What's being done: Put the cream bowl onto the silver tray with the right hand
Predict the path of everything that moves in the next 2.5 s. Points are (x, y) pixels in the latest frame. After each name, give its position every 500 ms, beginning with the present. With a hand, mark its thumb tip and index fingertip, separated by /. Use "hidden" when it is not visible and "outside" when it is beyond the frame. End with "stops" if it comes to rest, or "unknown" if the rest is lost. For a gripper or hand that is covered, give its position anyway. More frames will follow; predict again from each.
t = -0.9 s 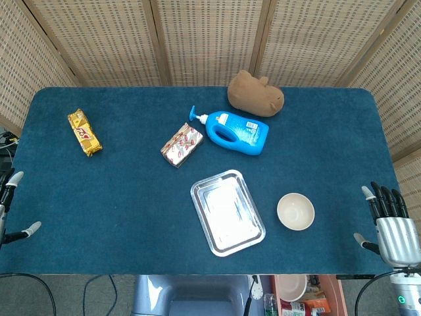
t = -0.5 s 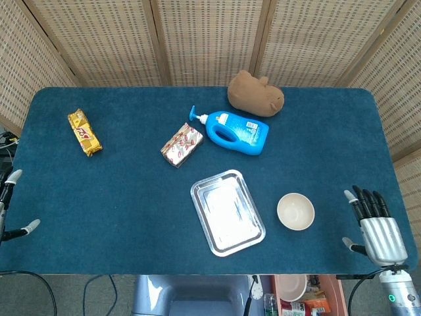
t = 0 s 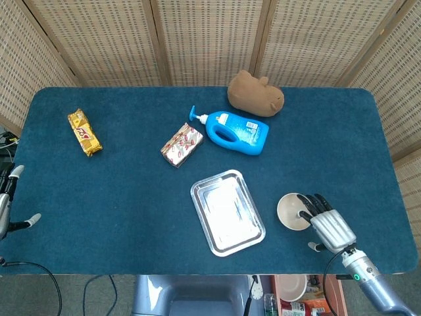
cream bowl: (295, 211) (295, 211) (285, 207) (249, 201) (220, 203) (219, 205)
right robot hand: (310, 244)/(299, 215) (296, 236)/(289, 216) (284, 227)/(282, 214) (248, 220)/(245, 208) (222, 222)/(218, 210) (222, 227)/(210, 203)

